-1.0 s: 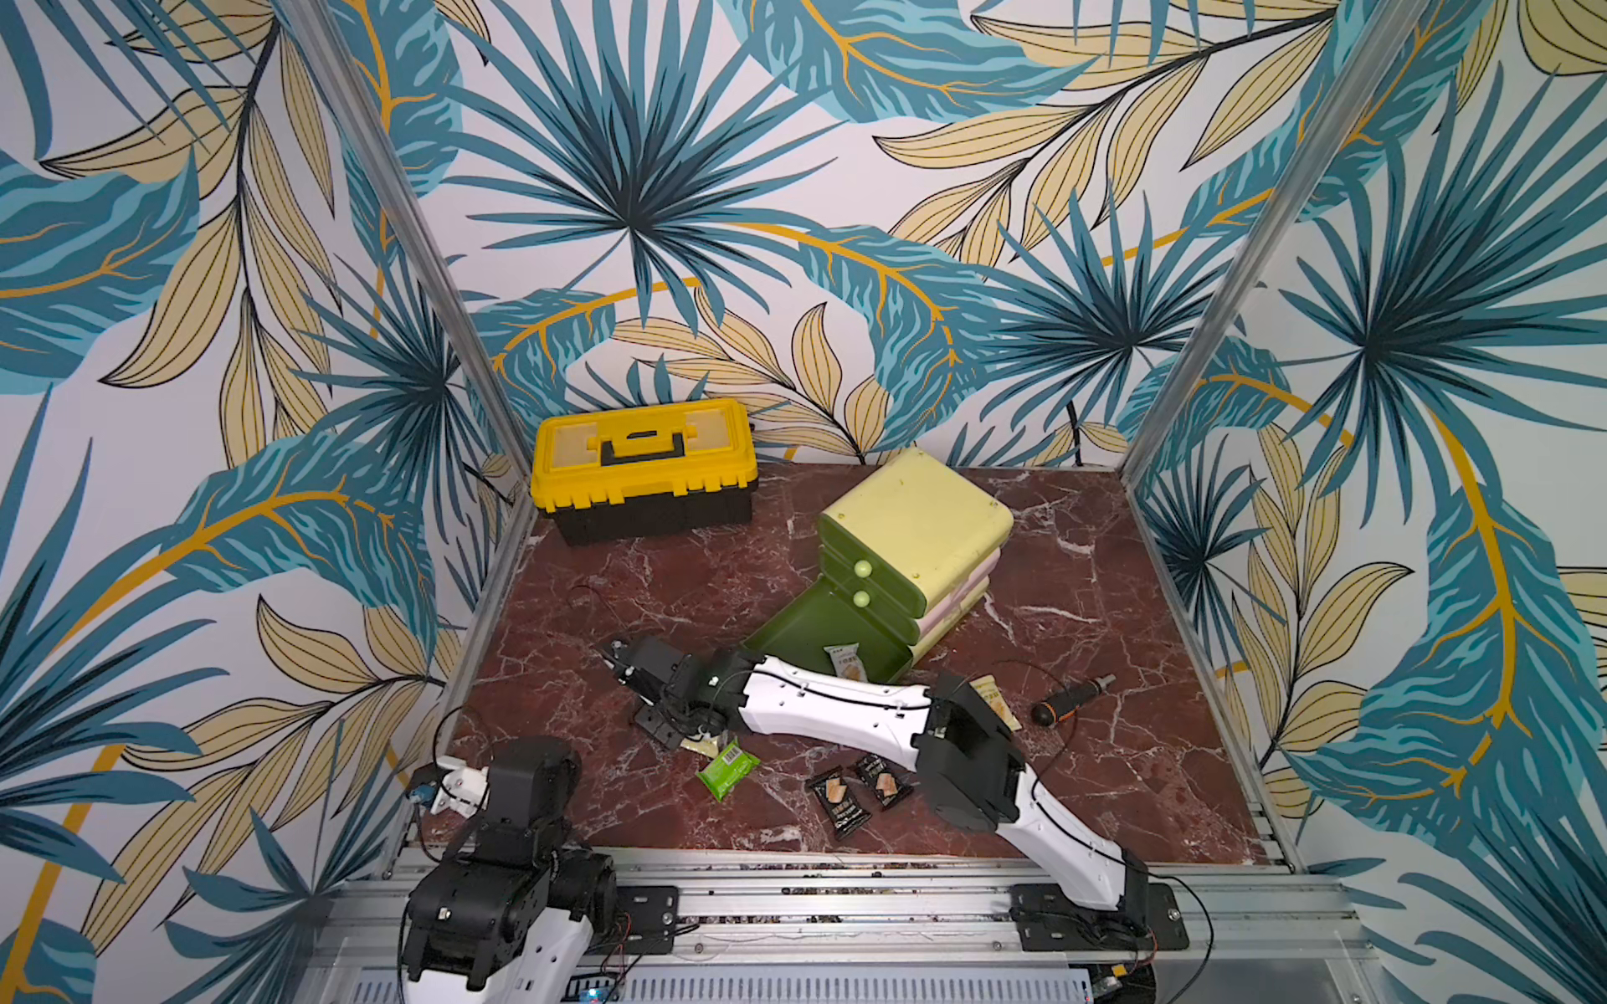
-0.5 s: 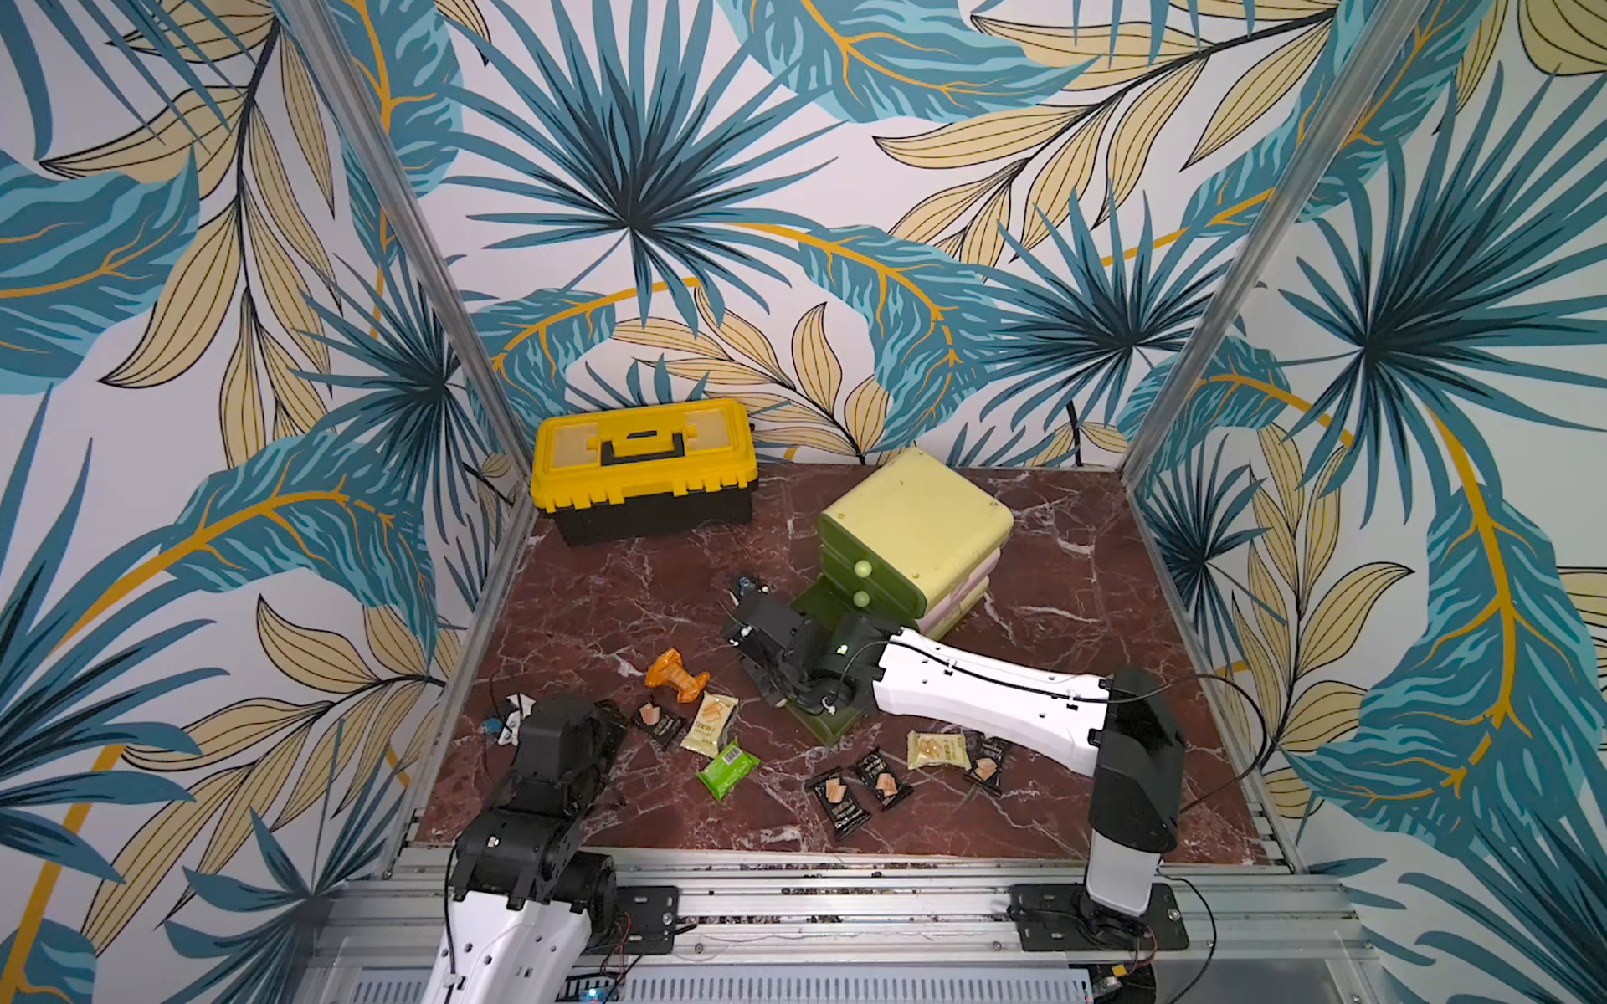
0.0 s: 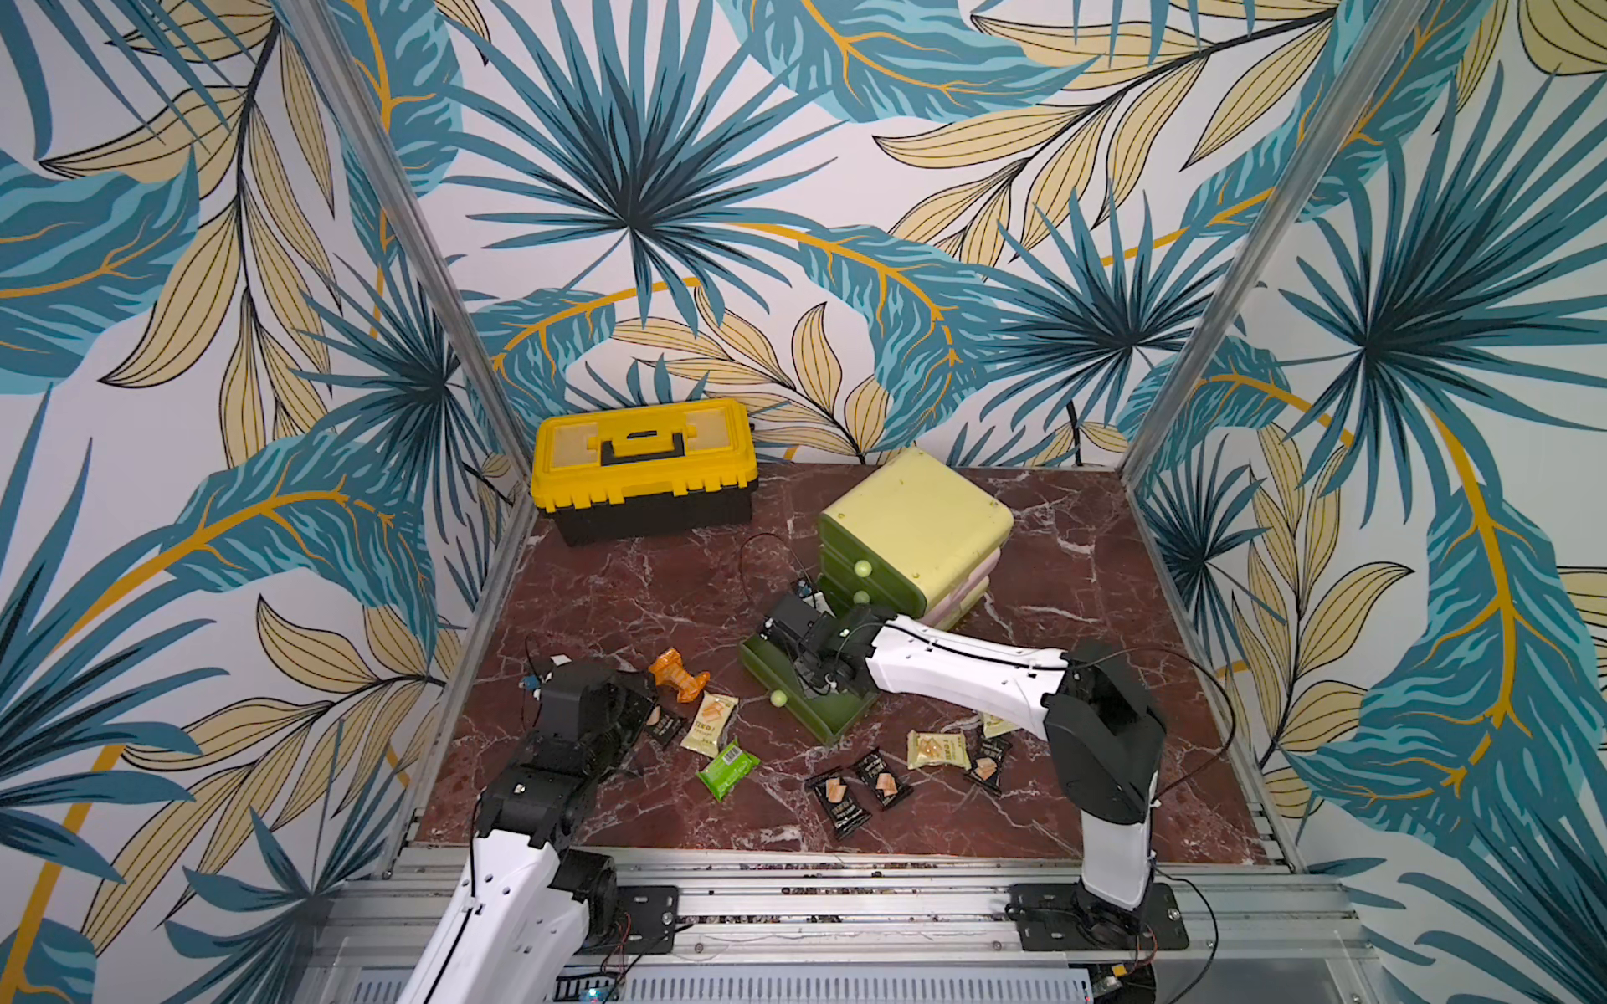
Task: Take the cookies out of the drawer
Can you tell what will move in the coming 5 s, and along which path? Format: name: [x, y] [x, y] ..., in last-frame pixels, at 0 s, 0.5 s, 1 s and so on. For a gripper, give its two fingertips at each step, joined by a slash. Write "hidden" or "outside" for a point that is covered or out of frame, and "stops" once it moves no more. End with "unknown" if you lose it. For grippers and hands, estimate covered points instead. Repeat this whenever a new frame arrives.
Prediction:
white cookie packet: hidden [849, 673] [848, 673] [847, 673] [845, 673] [841, 670] hidden hidden hidden hidden [753, 808]
robot's left gripper: [641, 698]/[652, 677] [654, 695]/[665, 674] [656, 695]/[668, 674] [658, 696]/[669, 675] [658, 696]/[670, 676] [658, 696]/[669, 676] [657, 696]/[668, 675] [646, 707]/[656, 687] [607, 744]/[617, 721] [610, 747]/[620, 724] [639, 719]/[651, 696]
robot's right gripper: [814, 666]/[853, 649] [824, 669]/[864, 653] [826, 671]/[864, 657] [829, 671]/[863, 659] [825, 671]/[850, 663] [826, 670]/[847, 662] [811, 651]/[832, 642] [747, 712]/[767, 693] [752, 811]/[764, 783] [742, 822]/[756, 789] [731, 772]/[754, 733]

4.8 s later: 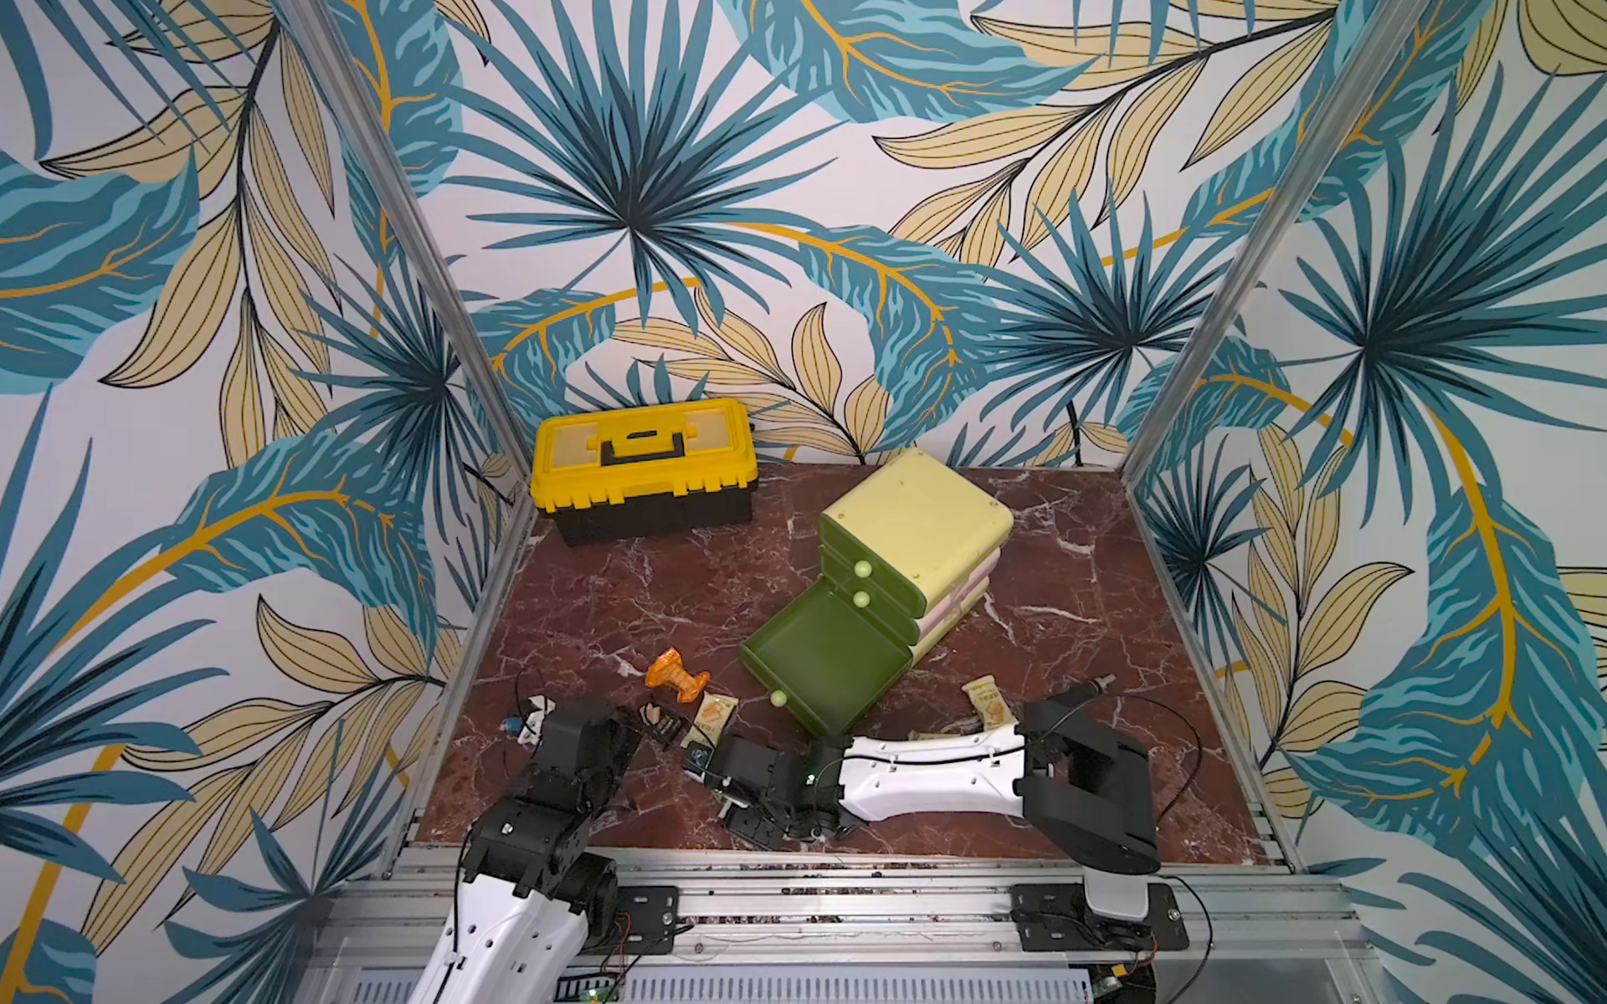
green drawer with round knob: [826, 655] [826, 655] [826, 655] [841, 640] [872, 622] [894, 609] [904, 603] stops
robot's left gripper: [620, 736]/[631, 712] [685, 708]/[698, 689] [744, 701]/[756, 687] [772, 669]/[782, 656] [818, 650]/[828, 638] [843, 634]/[854, 623] [854, 630]/[865, 618] [778, 621]/[802, 603] [602, 613]/[652, 581] [572, 605]/[636, 591] [586, 599]/[648, 591]
robot's right gripper: [737, 819]/[754, 777] [775, 646]/[807, 622] [895, 599]/[932, 590] [979, 607]/[1018, 610] [1012, 628]/[1047, 641] [1015, 642]/[1049, 658] [1017, 645]/[1050, 662] [1036, 646]/[1084, 672] [1067, 633]/[1123, 654] [1051, 600]/[1103, 616] [1026, 597]/[1086, 608]

